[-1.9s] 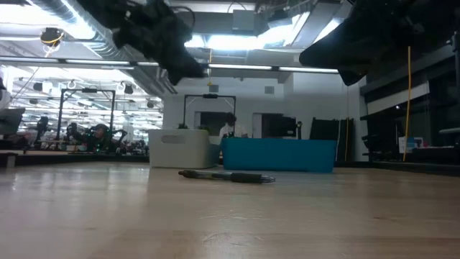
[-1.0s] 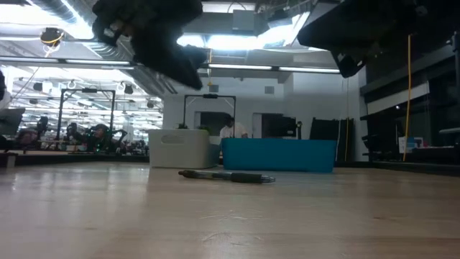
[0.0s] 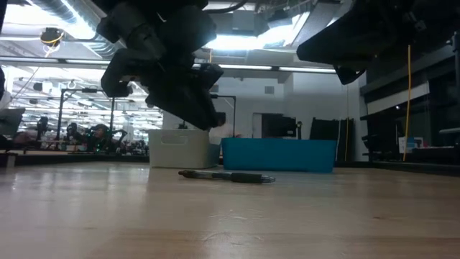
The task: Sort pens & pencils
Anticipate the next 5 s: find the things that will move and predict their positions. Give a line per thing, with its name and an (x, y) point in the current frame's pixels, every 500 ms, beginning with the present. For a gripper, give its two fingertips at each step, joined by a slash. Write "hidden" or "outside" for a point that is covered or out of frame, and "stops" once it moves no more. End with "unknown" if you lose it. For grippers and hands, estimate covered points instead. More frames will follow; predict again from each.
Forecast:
black pen: (226, 176) (225, 176) (224, 176) (224, 176) (204, 173) (203, 124) (190, 80) (172, 65) (178, 59) (178, 77) (180, 92)
robot's left gripper: (214, 124)/(206, 126) (222, 123)/(215, 125) (230, 157)/(222, 161) (211, 194)/(202, 195) (206, 192)/(204, 192) (209, 112)/(207, 111) (186, 83)/(184, 82) (167, 70)/(165, 70) (180, 60)/(179, 60) (179, 78)/(179, 77) (180, 92)/(180, 92)
robot's right gripper: (300, 54)/(299, 56) (299, 54)/(299, 56) (300, 54)/(299, 56) (302, 56)/(301, 58) (303, 56)/(302, 58) (308, 54)/(307, 57) (319, 49)/(317, 51) (317, 42)/(315, 45) (310, 45)/(309, 47) (310, 45)/(308, 47) (307, 47)/(306, 49)

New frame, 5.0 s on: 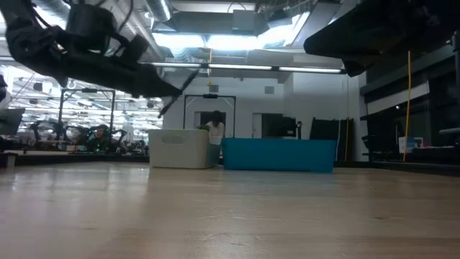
black pen: (180, 92) (193, 106) (195, 129) hidden hidden hidden hidden hidden hidden hidden hidden
robot's left gripper: (180, 92)/(180, 92) (196, 103)/(196, 103) (192, 126)/(193, 126) (186, 137)/(186, 137) (183, 145)/(184, 145) (183, 138)/(185, 137) (186, 34)/(184, 29) outside (97, 5)/outside (55, 14)/(39, 6) (52, 36)/(36, 29)
robot's right gripper: (307, 47)/(306, 49) (307, 47)/(306, 49) (307, 47)/(306, 49) (307, 47)/(306, 49) (308, 48)/(307, 50) (308, 48)/(307, 49) outside outside outside outside outside

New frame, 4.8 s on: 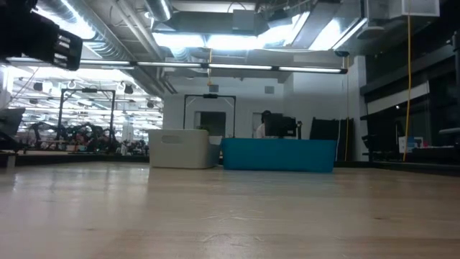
robot's left gripper: (53, 29)/(37, 22) (67, 42)/(53, 37) (72, 46)/(59, 40) stops
robot's right gripper: outside outside outside outside outside outside (406, 21)/(403, 23) (391, 30)/(389, 31) stops

